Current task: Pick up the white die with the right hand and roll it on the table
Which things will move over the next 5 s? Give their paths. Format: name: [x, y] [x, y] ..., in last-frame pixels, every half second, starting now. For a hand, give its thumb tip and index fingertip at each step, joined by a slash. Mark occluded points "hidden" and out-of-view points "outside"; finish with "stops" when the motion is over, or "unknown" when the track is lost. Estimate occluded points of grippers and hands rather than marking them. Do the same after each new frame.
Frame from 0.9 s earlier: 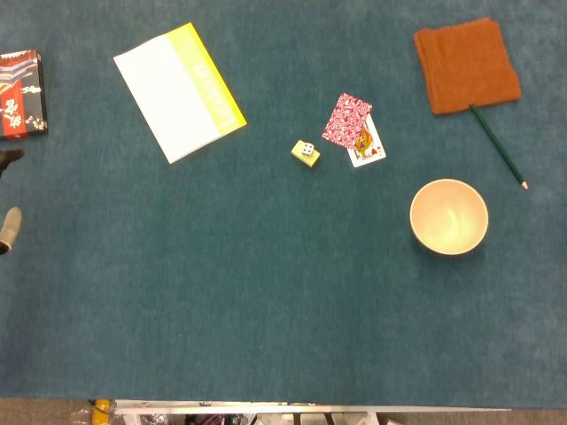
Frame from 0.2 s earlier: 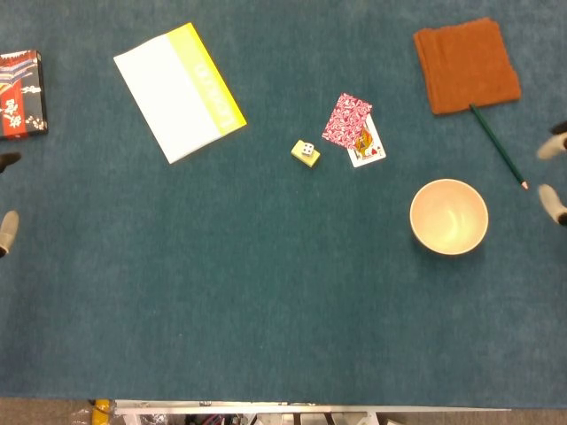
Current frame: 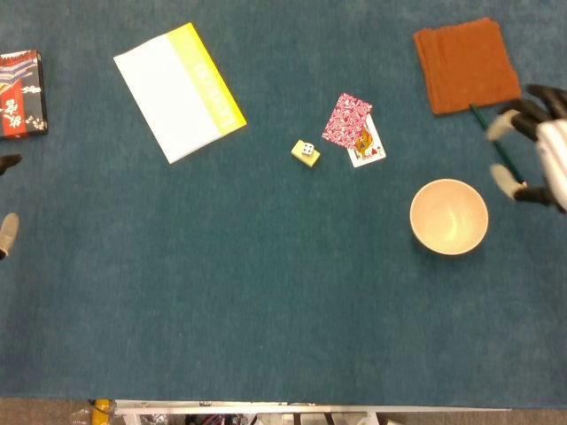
white die: [307, 150] [307, 150] [307, 150] [307, 150] [307, 150] [307, 150] [307, 149] [305, 144] [296, 157] [291, 218] [295, 221]
right robot hand: [495, 167]/[489, 136] [386, 149]/[376, 121] [345, 168]/[334, 138] [324, 163]/[315, 137] [314, 160]/[306, 138] [308, 158]/[301, 141] [306, 157]/[302, 142] [307, 150]/[299, 130] [324, 134]/[306, 93] [367, 127]/[351, 83] outside

